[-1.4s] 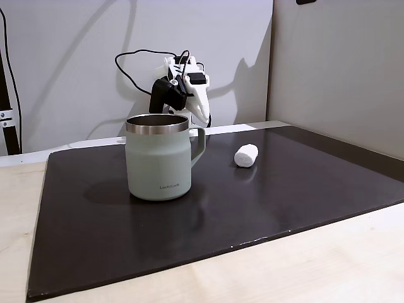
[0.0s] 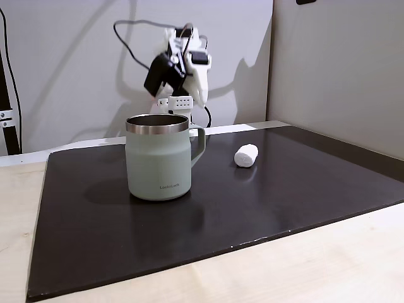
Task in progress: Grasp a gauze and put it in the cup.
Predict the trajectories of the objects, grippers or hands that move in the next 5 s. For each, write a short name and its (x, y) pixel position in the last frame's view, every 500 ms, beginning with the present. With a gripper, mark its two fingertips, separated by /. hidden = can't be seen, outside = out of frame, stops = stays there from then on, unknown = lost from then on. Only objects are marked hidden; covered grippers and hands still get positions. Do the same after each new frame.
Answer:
white gauze roll: (246, 155) (246, 155) (246, 155) (246, 155) (246, 155) (239, 154) (240, 141) (246, 95) (225, 70) (180, 55) (154, 65)
white robot gripper: (199, 105)/(203, 107) (212, 103)/(225, 100) (224, 121)/(253, 118) (226, 141)/(258, 143) (231, 155)/(258, 159) (231, 158)/(249, 158) (234, 145)/(250, 144) (240, 101)/(256, 101) (221, 78)/(234, 78) (178, 61)/(184, 61) (154, 71)/(155, 70)

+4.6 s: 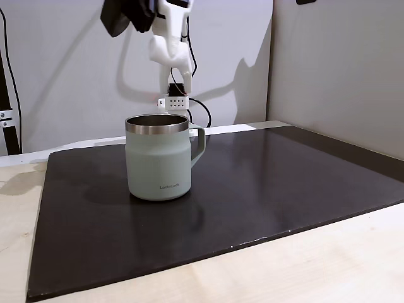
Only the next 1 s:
white gauze roll: (169, 52) (150, 68) (150, 89)
white robot gripper: (169, 58)/(173, 57) (151, 74)/(151, 73) (152, 94)/(152, 94)

